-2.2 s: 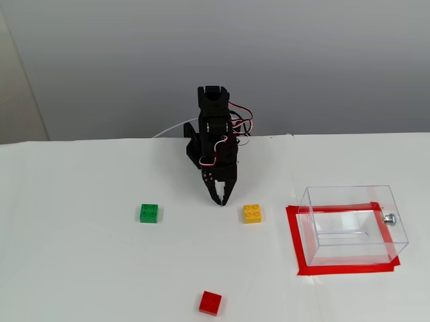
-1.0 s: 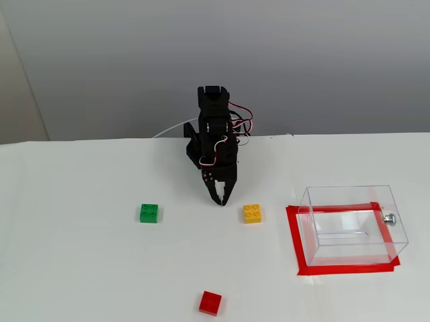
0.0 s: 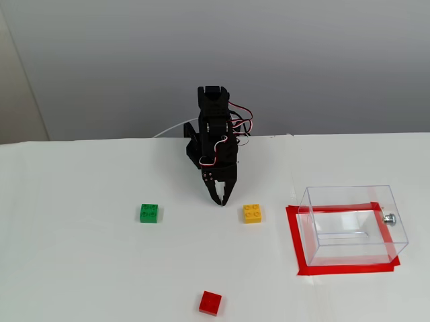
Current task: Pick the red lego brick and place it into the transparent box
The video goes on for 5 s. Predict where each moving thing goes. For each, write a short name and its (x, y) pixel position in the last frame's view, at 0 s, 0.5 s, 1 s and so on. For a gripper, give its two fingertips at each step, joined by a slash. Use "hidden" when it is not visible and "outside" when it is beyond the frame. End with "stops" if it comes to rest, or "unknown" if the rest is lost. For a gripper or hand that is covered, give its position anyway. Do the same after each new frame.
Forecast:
gripper: (213, 213)/(213, 213) (214, 213)/(214, 213) (208, 213)/(208, 213) (208, 229)/(208, 229) (212, 256)/(212, 256) (212, 274)/(212, 274) (212, 282)/(212, 282) (212, 289)/(212, 289) (209, 293)/(210, 293) (204, 294)/(204, 294) (213, 299)/(213, 299)

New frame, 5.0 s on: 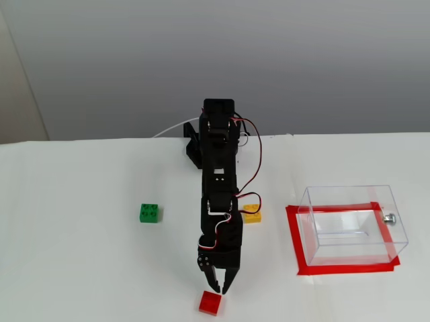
red lego brick: (210, 303) (210, 303) (210, 303) (210, 303) (210, 303) (213, 304) (212, 303) (209, 300) (210, 281) (221, 260) (268, 240)
gripper: (213, 299)/(213, 299) (214, 299)/(250, 303) (213, 302)/(254, 307) (216, 307)/(256, 310) (220, 311)/(259, 314) (220, 311)/(259, 314) (219, 313)/(236, 314) (214, 315)/(231, 316) (211, 294)/(229, 296) (213, 276)/(232, 277) (268, 260)/(286, 255)

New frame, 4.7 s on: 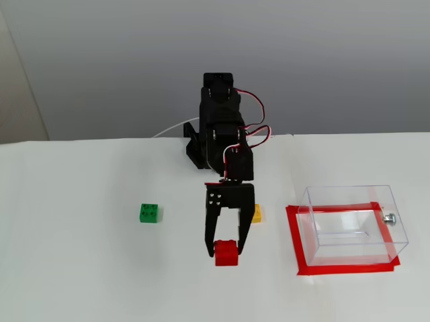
red lego brick: (226, 253) (295, 231) (342, 211) (359, 206) (358, 212) (352, 219) (346, 225) (338, 223) (330, 222) stops
gripper: (225, 270)/(245, 269) (296, 251)/(312, 244) (346, 221)/(356, 211) (361, 211)/(366, 199) (361, 212)/(365, 200) (367, 212)/(370, 200) (355, 211)/(363, 189) (355, 211)/(364, 185) (342, 210)/(343, 209) (300, 205)/(300, 205) (249, 201)/(249, 201)

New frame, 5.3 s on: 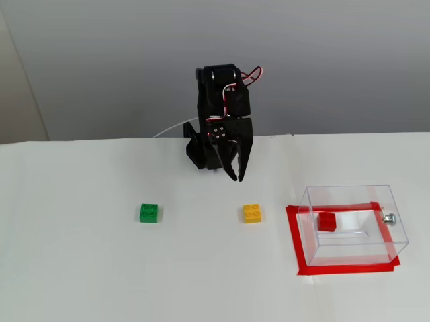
gripper: (231, 195)/(231, 195) (223, 208)/(223, 208) (222, 213)/(222, 213) (221, 224)/(221, 224) (220, 232)/(221, 232) (216, 225)/(216, 225) (215, 213)/(215, 213) stops

